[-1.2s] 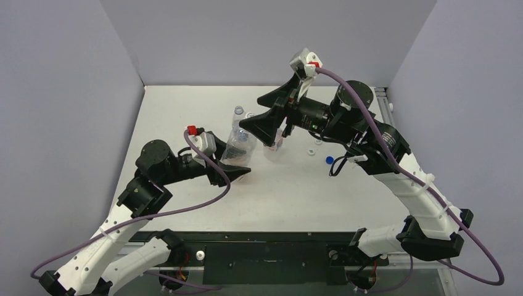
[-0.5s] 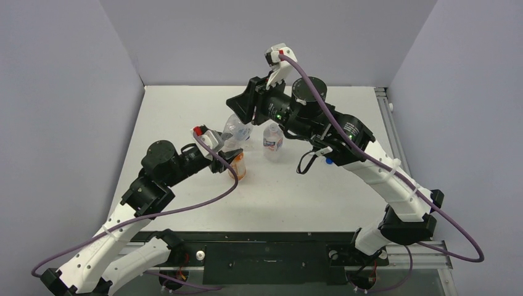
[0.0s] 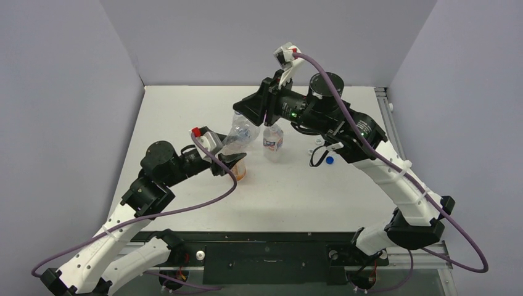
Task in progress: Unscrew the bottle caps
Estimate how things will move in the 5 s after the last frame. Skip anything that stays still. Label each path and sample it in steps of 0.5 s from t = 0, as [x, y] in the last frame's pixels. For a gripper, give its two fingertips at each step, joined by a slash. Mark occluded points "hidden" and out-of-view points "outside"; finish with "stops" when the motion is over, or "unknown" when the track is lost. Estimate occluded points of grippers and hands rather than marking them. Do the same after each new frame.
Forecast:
clear unlabeled plastic bottle: [240, 136] [247, 158] [245, 156] [244, 155] [244, 154] [246, 152] [247, 150] [248, 150] [262, 146] [288, 144] [300, 144]
robot's left gripper: [238, 139]/[245, 150] [249, 164]/[251, 176] [246, 166]/[248, 179] [245, 163]/[247, 175] [245, 162]/[248, 174] [245, 161]/[248, 173] [248, 160]/[251, 171] [247, 160]/[251, 171] [240, 149]/[251, 174] [205, 136]/[226, 150] [181, 136]/[204, 142]
robot's right gripper: [236, 105]/[240, 102] [251, 112]/[253, 107] [296, 116]/[300, 116] [313, 170]/[317, 171] [311, 173]/[323, 179] [310, 146]/[324, 152] [281, 113]/[292, 104] [242, 132]/[251, 124] [254, 124]/[259, 121] [294, 120]/[301, 119] [299, 122]/[305, 122]

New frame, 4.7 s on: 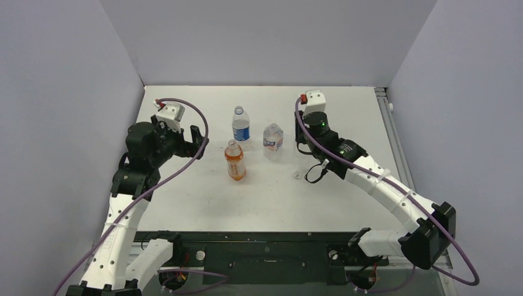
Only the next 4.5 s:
robot's left gripper: [184, 131]/[207, 138] [181, 139]/[204, 145] [182, 142]/[205, 148] [181, 142]/[205, 148] [183, 141]/[206, 147] [180, 145]/[202, 149] [182, 155]/[203, 157] [180, 151]/[201, 153] stops
robot's right gripper: [300, 126]/[306, 125] [297, 121]/[303, 121] [294, 123]/[302, 123] [289, 125]/[308, 124] [300, 115]/[322, 117] [370, 139]/[387, 154] [369, 145]/[387, 158] [355, 150]/[374, 159] [356, 146]/[375, 155] [355, 146]/[375, 155]

